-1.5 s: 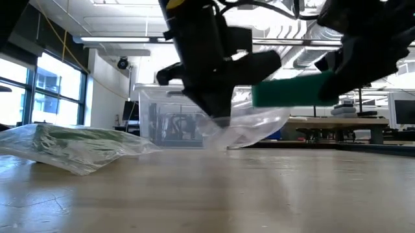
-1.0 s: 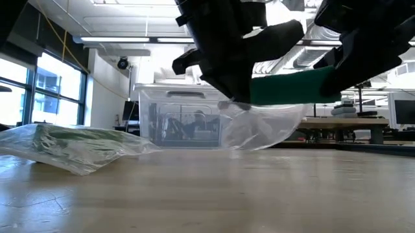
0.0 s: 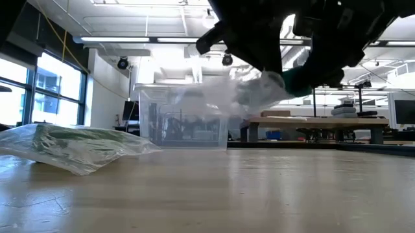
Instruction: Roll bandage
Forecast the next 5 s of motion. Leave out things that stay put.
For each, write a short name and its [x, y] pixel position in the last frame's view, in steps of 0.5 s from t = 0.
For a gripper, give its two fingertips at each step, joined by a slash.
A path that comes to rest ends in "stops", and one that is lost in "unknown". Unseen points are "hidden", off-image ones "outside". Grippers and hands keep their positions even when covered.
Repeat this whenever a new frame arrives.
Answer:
green bandage roll: [290, 81] [281, 89] [271, 98] [237, 91] [246, 113] [250, 48] [245, 80] [250, 99] [264, 113] [302, 78] [314, 61]
clear zipper bag: [230, 96] [223, 98] [215, 100] [211, 91] [215, 113] [229, 59] [233, 72] [239, 82] [250, 92] [284, 64] [294, 54]
robot's left gripper: [279, 77]/[279, 77] [265, 85]/[265, 85] [267, 85]/[267, 85] [266, 83]/[266, 83] [246, 92]/[246, 92] outside [232, 38]/[232, 38] [236, 38]/[236, 38] [234, 39]/[237, 34] [196, 8]/[200, 8] [201, 6]/outside
robot's right gripper: [294, 91]/[293, 93] [314, 71]/[310, 78] [329, 98]/[321, 103] [262, 92]/[261, 96] [273, 87]/[271, 101] outside [330, 2]/[308, 17] [279, 46]/[266, 47] [291, 63]/[290, 63] outside outside

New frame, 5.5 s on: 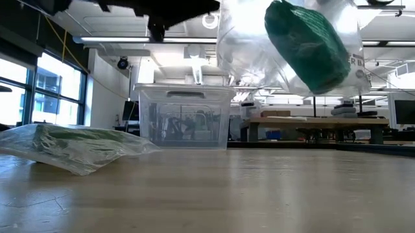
green bandage roll: [307, 47] [294, 60] [285, 75] [247, 90] [270, 93] [264, 96] [264, 106] [271, 95] [268, 96] [267, 108] [256, 106]
clear zipper bag: [292, 36] [280, 46] [280, 59] [260, 66] [273, 65] [273, 68] [270, 75] [274, 69] [271, 71] [266, 79] [261, 77]
robot's left gripper: [218, 1]/outside [246, 1]/outside [242, 12]/[242, 12] [252, 3]/[252, 3] [254, 1]/[254, 1] [253, 3]/[253, 3] [251, 8]/[251, 8] [251, 6]/[251, 6] [251, 6]/[251, 6] [248, 13]/[248, 13] [247, 13]/[247, 13]
robot's right gripper: outside outside [297, 7]/[295, 9] outside outside outside outside outside outside outside outside

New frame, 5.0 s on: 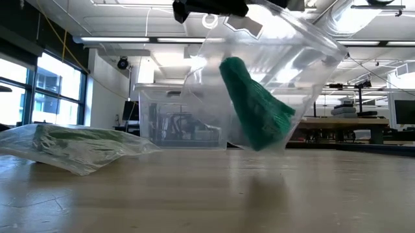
green bandage roll: [256, 106] [258, 109] [273, 108] [267, 104] [259, 102] [259, 108] [257, 112] [261, 107] [265, 105] [264, 106] [258, 109]
robot's left gripper: [247, 13]/[247, 13] [244, 17]/[244, 17] [237, 26]/[239, 23] [236, 5]/[237, 3] [234, 1]/[234, 1] [238, 4]/[238, 4] [244, 2]/[244, 2] stops
robot's right gripper: outside [254, 4]/[247, 15] [250, 14]/[250, 14] [249, 8]/[249, 8] outside outside outside outside outside outside outside

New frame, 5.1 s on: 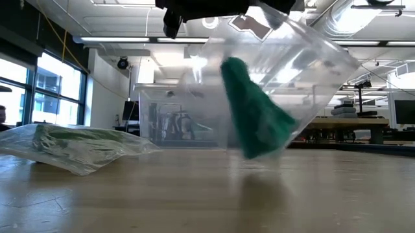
green bandage roll: [257, 110] [250, 102] [257, 107] [259, 107] [257, 109] [241, 110] [228, 113] [232, 102] [232, 100] [234, 103] [231, 98]
clear zipper bag: [265, 82] [254, 82] [261, 81] [262, 80] [260, 82] [241, 88] [238, 93] [238, 80] [240, 77] [243, 80] [239, 76]
robot's left gripper: [247, 3]/[247, 3] [247, 1]/[247, 1] [247, 2]/[247, 2] [247, 2]/[247, 2] [248, 2]/[248, 2] outside outside outside outside outside outside
robot's right gripper: outside/[245, 1] [265, 21]/[263, 25] [273, 4]/[267, 13] outside/[243, 6] [250, 6]/[250, 7] [261, 19]/[261, 20] [270, 28]/[269, 29] [265, 1]/[264, 2] [265, 1]/[265, 2] [268, 8]/[267, 9] [274, 24]/[270, 29]

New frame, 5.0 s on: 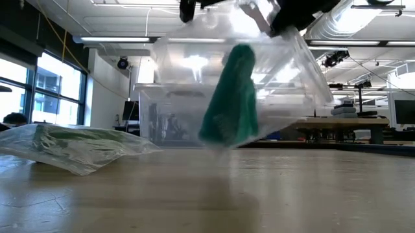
green bandage roll: [231, 98] [229, 99] [225, 104] [208, 77] [206, 47] [188, 24] [196, 38] [213, 81] [137, 141] stops
clear zipper bag: [239, 76] [238, 75] [236, 78] [216, 59] [213, 38] [200, 15] [200, 27] [214, 57] [147, 138] stops
bagged dark green bandage: [73, 147] [73, 147] [73, 147] [73, 147] [73, 147] [73, 147] [73, 147] [73, 147] [57, 144] [53, 144] [53, 144]
robot's left gripper: outside outside outside outside outside outside outside [244, 3]/[244, 3] [143, 108]/[140, 107] [179, 34]/[170, 11] [146, 69]/[151, 69]
robot's right gripper: [274, 24]/[270, 29] outside/[267, 11] outside [266, 8]/[266, 8] [268, 20]/[268, 20] [273, 27]/[273, 27] [281, 21]/[278, 23] [310, 5]/[296, 21] [308, 13]/[297, 27] [266, 23]/[260, 28] [217, 79]/[220, 82]

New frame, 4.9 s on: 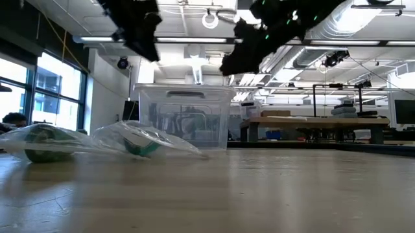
clear plastic storage bin: [185, 116] [208, 113] [225, 110] [241, 108] [257, 105] [280, 103] [283, 104] [257, 109] [248, 112] stops
robot's left gripper: [159, 62]/[164, 62] [153, 96]/[156, 96] [174, 78]/[176, 77] [188, 65]/[190, 63] [205, 83]/[208, 81] [204, 82]/[207, 81] [209, 79]/[212, 78] [244, 65]/[247, 62] [236, 74]/[237, 73] [230, 82]/[232, 82] [231, 87]/[232, 87]
robot's right gripper: [222, 67]/[224, 72] [239, 89]/[240, 93] [247, 44]/[244, 51] [234, 72]/[233, 79] [240, 67]/[240, 81] [234, 42]/[232, 61] [297, 60]/[291, 73] [271, 72]/[259, 74] [249, 61]/[245, 70] [244, 82]/[242, 92] [245, 66]/[242, 81]

